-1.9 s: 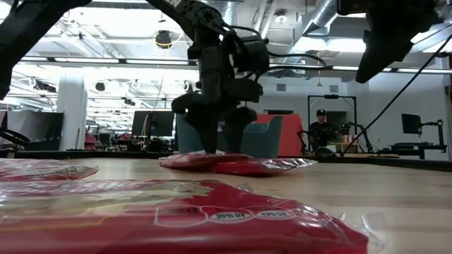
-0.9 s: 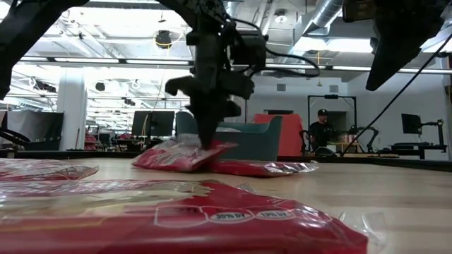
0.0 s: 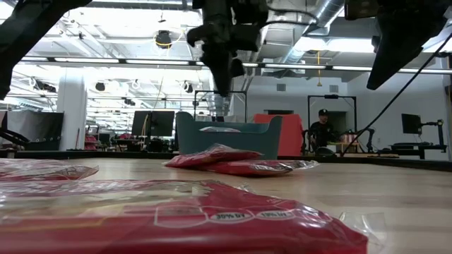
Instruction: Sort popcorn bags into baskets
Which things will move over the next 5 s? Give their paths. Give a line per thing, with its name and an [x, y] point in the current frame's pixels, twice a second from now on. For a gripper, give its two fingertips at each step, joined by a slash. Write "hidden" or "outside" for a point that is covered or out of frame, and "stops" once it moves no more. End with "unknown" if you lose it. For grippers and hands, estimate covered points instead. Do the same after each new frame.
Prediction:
red popcorn bag: [213, 157] [213, 157] [213, 157] [213, 157] [220, 157] [231, 157] [234, 155] [231, 143] [228, 118] [220, 92] [217, 86]
red popcorn bag: [256, 167] [256, 167] [256, 167] [256, 167] [260, 167] [271, 168] [285, 170] [292, 171] stops
robot's left gripper: [224, 98]/[222, 96] [176, 118]/[179, 108] [191, 120]/[198, 115] [176, 138]/[188, 136] [182, 162]/[194, 158] [181, 177]/[188, 176] [189, 174]/[189, 174] [204, 127]/[204, 127] [215, 82]/[215, 82] [217, 62]/[217, 62] [225, 52]/[225, 52]
robot's right gripper: [372, 85]/[371, 90] [392, 83]/[390, 88] [393, 80]/[393, 84] [390, 81]/[390, 85] [389, 81]/[390, 85] [391, 81]/[392, 86] [392, 82]/[392, 86] [393, 84]/[393, 87] [393, 85]/[393, 87] [395, 86]/[395, 88] [395, 89]/[395, 90]

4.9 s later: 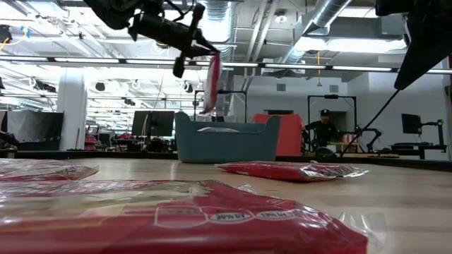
red popcorn bag: [212, 84] [239, 96] [227, 115] [217, 130] stops
robot's left gripper: [219, 52]/[219, 52] [229, 67]/[229, 67] [198, 109]/[198, 109] [190, 113]/[197, 111] [221, 98]/[224, 94] [214, 134]/[214, 134] [213, 127]/[213, 127] [232, 128]/[232, 128] [226, 134]/[226, 134] [237, 81]/[237, 81] [212, 62]/[213, 53]
robot's right gripper: [396, 88]/[396, 89] [392, 90]/[392, 91] [391, 90]/[392, 90] [386, 88]/[387, 88] [385, 87]/[386, 88] [386, 88]/[387, 88] [380, 90]/[382, 91] [379, 90]/[381, 90] [379, 90]/[381, 90] [376, 89]/[378, 89] [326, 109]/[327, 111]

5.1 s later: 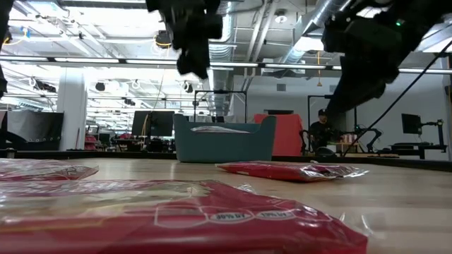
red popcorn bag: [292, 171] [292, 171] [288, 170] [279, 167] [275, 166] [286, 143] [281, 99] [233, 112] [221, 126] stops
robot's left gripper: [209, 79]/[211, 68] [220, 139]/[227, 132] [225, 169]/[232, 161] [228, 178]/[235, 165] [238, 166]/[244, 153] [244, 150]/[244, 150] [263, 66]/[263, 66] [215, 95]/[215, 95] [199, 120]/[200, 120] [190, 121]/[201, 111] [142, 81]/[150, 67]
robot's right gripper: [326, 114]/[328, 117] [328, 124]/[329, 125] [323, 167]/[323, 167] [306, 172]/[307, 171] [304, 171]/[305, 171] [305, 149]/[305, 149] [326, 74]/[326, 74] [325, 83]/[325, 83] [322, 88]/[323, 89] [322, 88]/[323, 89] [321, 101]/[323, 102]

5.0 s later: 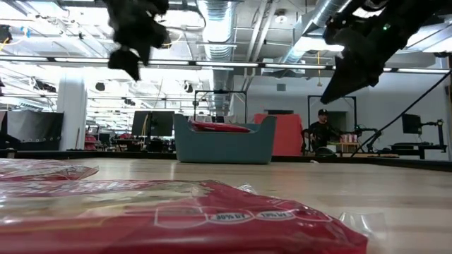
red popcorn bag: [41, 170] [41, 170] [42, 171] [43, 168] [85, 162] [155, 150] [174, 121] [193, 93] [215, 117] [224, 153] [224, 162]
robot's left gripper: [142, 81]/[150, 67] [43, 127]/[48, 111] [3, 158]/[4, 144] outside [47, 191]/[48, 191] [141, 123]/[141, 123] [176, 75]/[176, 75] [195, 38]/[195, 38] [234, 55]/[234, 55] [199, 50]/[199, 50] [175, 109]/[183, 99]
robot's right gripper: [321, 101]/[323, 102] [313, 121]/[314, 121] [309, 132]/[310, 133] [310, 132]/[310, 132] [309, 132]/[309, 132] [308, 132]/[309, 133] [307, 131]/[307, 132] [303, 132]/[303, 132] [303, 132]/[303, 132] [292, 125]/[292, 126] [277, 123]/[288, 131]

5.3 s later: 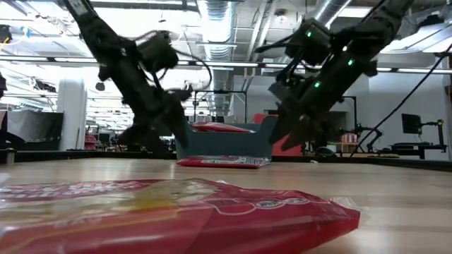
red popcorn bag: [224, 162] [220, 150] [217, 139] [217, 131] [220, 125] [221, 123] [220, 125] stops
red popcorn bag: [161, 217] [161, 217] [161, 217] [161, 217] [161, 217] [161, 217] [161, 217] [161, 217] [161, 217] [161, 217] [134, 213]
robot's left gripper: [171, 157]/[187, 146] [190, 176]/[206, 162] [200, 157]/[201, 156] [215, 83]/[215, 83] [212, 114]/[212, 113] [210, 121]/[216, 112] [200, 114]/[209, 98] [182, 88]/[191, 70] [134, 70]/[143, 47] [87, 87]/[98, 55] [78, 102]/[93, 68]
robot's right gripper: [269, 140]/[282, 147] [245, 158]/[256, 165] [250, 153]/[258, 158] [270, 86]/[275, 92] [263, 89]/[268, 93] [252, 86]/[257, 89] [250, 85]/[254, 89] [242, 75]/[245, 79] [245, 74]/[241, 82] [181, 34]/[175, 60] [224, 197]/[214, 198]

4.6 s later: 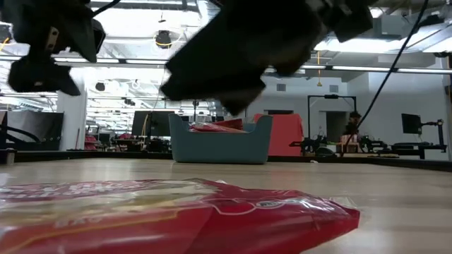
red popcorn bag: [161, 217] [127, 212] [134, 190] [142, 169] [149, 160] [183, 110] [210, 80] [214, 98] [214, 122] [217, 126] [217, 126]
robot's left gripper: [85, 92]/[97, 59] [81, 103]/[96, 68] [74, 145]/[91, 122] [81, 173]/[107, 162] [112, 179]/[127, 170] [184, 105]/[186, 104] [205, 68]/[205, 67] [202, 100]/[203, 99] [198, 123]/[199, 121] [200, 105]/[206, 101] [199, 33]/[206, 17]
robot's right gripper: [183, 60]/[176, 85] [211, 196]/[208, 196] [189, 170]/[197, 171] [188, 165]/[196, 167] [191, 160]/[199, 162] [247, 77]/[249, 79] [284, 55]/[285, 56] [279, 73]/[281, 73] [269, 76]/[272, 76] [269, 71]/[271, 72] [308, 19]/[311, 19]

